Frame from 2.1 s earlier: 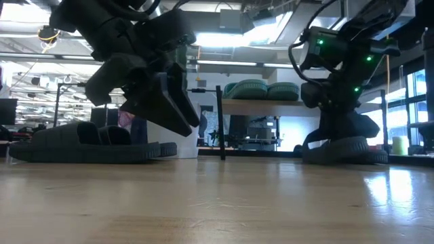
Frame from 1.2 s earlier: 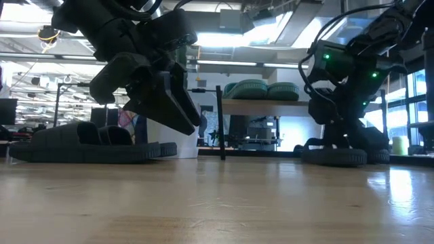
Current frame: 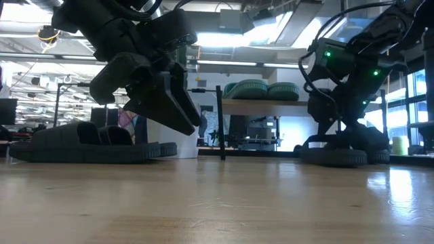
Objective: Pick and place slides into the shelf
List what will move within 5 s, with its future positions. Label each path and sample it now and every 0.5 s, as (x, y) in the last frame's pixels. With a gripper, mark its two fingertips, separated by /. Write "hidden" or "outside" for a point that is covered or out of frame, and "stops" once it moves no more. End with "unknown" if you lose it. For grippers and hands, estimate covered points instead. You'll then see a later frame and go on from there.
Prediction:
black slide sandal: (332, 151) (330, 150) (330, 150) (330, 150) (327, 150) (322, 150) stops
robot's left gripper: (200, 124)/(191, 133) (199, 124)/(191, 133) (199, 125)/(191, 133) (199, 125)/(191, 133) (199, 125)/(191, 133) (199, 125)/(191, 133) (199, 125)/(191, 133) (199, 125)/(191, 133) (199, 125)/(191, 133) (199, 124)/(191, 132) (174, 113)/(179, 119)
robot's right gripper: (329, 150)/(319, 138) (327, 139)/(316, 128) (356, 115)/(339, 121) (373, 150)/(355, 153) (339, 151)/(330, 149) (330, 152)/(325, 147) (333, 153)/(330, 147) (336, 154)/(333, 148) (329, 143)/(322, 140) (312, 90)/(302, 90) (319, 89)/(309, 91)

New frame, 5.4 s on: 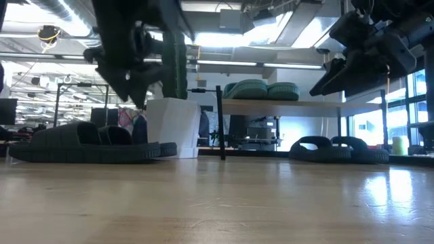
black slide sandal: (114, 143) (114, 143) (112, 142) (117, 132) (163, 102) (209, 72) (243, 74) (271, 99) (298, 124) (303, 135) (302, 143)
robot's left gripper: (128, 102)/(140, 109) (111, 121)/(124, 128) (97, 129)/(108, 137) (98, 129)/(99, 130) (115, 96)/(115, 97) (188, 69)/(188, 69) (246, 109)/(246, 109) (280, 112)/(280, 112) (282, 119)/(282, 119) (282, 127)/(282, 127) (281, 130)/(284, 133)
robot's right gripper: (320, 91)/(311, 93) (321, 93)/(312, 95) (322, 93)/(312, 95) (323, 95)/(314, 97) (323, 94)/(314, 97) (334, 88)/(320, 95) (366, 85)/(347, 102) (374, 86)/(354, 104) stops

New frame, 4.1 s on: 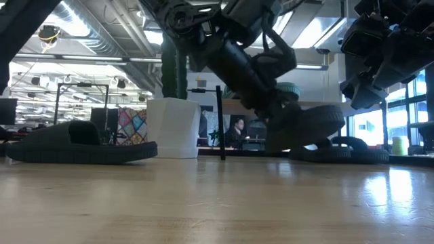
black slide sandal: (303, 129) (303, 137) (302, 144) (299, 150) (298, 151) stops
robot's left gripper: (283, 117)/(283, 117) (283, 131)/(283, 131) (282, 130)/(285, 133) (283, 130)/(289, 137) (287, 127)/(296, 138) (268, 129)/(268, 138) (287, 128)/(274, 119) (297, 152)/(293, 152) (301, 142)/(303, 144) (301, 142)/(302, 145) (297, 155)/(300, 161)
robot's right gripper: (374, 87)/(355, 105) (374, 87)/(355, 105) (374, 87)/(355, 105) (374, 88)/(355, 105) (374, 88)/(355, 105) (375, 88)/(355, 105) (380, 93)/(359, 109) (376, 94)/(357, 110) stops

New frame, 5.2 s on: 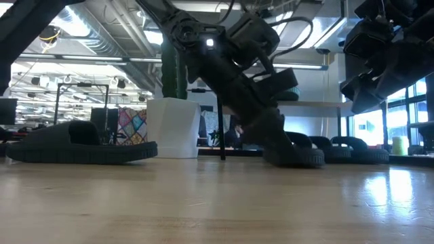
black slide sandal: (293, 150) (287, 148) (287, 149) (287, 149) (287, 149) (286, 149) (284, 149) stops
robot's left gripper: (293, 151)/(296, 158) (288, 137)/(293, 142) (291, 133)/(297, 137) (272, 80)/(272, 77) (192, 58)/(191, 51) (173, 70)/(171, 64) (173, 71)/(171, 66) (173, 71)/(171, 66) (173, 72)/(170, 66) (134, 91)/(139, 88) (84, 127)/(93, 132)
robot's right gripper: (376, 96)/(355, 110) (372, 98)/(352, 110) (372, 97)/(352, 110) (350, 82)/(332, 95) (314, 88)/(303, 95) (310, 142)/(303, 144) (301, 149)/(298, 149) (297, 147)/(295, 147) (290, 116)/(285, 121) (306, 84)/(298, 91) (307, 90)/(299, 95)

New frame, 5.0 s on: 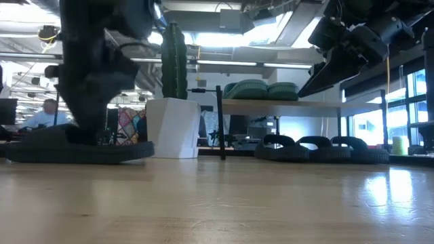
black slide sandal: (78, 146) (62, 145) (61, 144) (59, 144) (44, 141) (39, 141) (40, 139) (103, 83) (182, 64) (242, 105) (253, 130)
robot's left gripper: (84, 127)/(93, 132) (66, 129)/(74, 137) (61, 117)/(70, 126) (52, 114)/(60, 124) (23, 121)/(31, 132) (27, 122)/(34, 134) (31, 128)/(32, 130) (79, 105)/(79, 105) (196, 65)/(196, 65) (250, 103)/(250, 103) (246, 126)/(246, 126)
robot's right gripper: (307, 90)/(299, 95) (308, 91)/(299, 96) (309, 92)/(300, 97) (313, 96)/(304, 101) (313, 96)/(304, 101) (313, 96)/(304, 101) (313, 96)/(304, 101) (314, 97)/(305, 102) (313, 96)/(305, 102) (319, 101)/(312, 108) (320, 102)/(313, 109)

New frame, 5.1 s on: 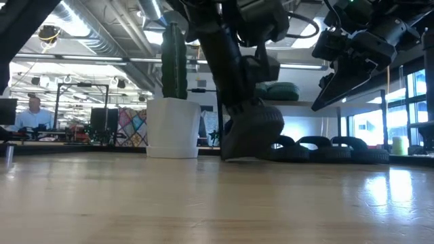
black slide sandal: (252, 134) (252, 138) (258, 141) (256, 150) (256, 150) (256, 150) (256, 150) (256, 150) (255, 150) (252, 149) (248, 148)
robot's left gripper: (248, 126)/(248, 126) (252, 129)/(252, 129) (255, 132)/(256, 134) (257, 136)/(260, 143) (251, 98)/(256, 104) (246, 38)/(249, 25) (252, 82)/(254, 66) (289, 132)/(301, 123) (279, 158)/(291, 155) (273, 159)/(283, 159) (266, 159)/(275, 158)
robot's right gripper: (320, 102)/(313, 109) (319, 102)/(313, 109) (320, 102)/(313, 109) (320, 102)/(313, 109) (321, 103)/(314, 110) (319, 101)/(312, 108) (304, 86)/(298, 95) (303, 86)/(299, 95) (304, 87)/(299, 96) stops

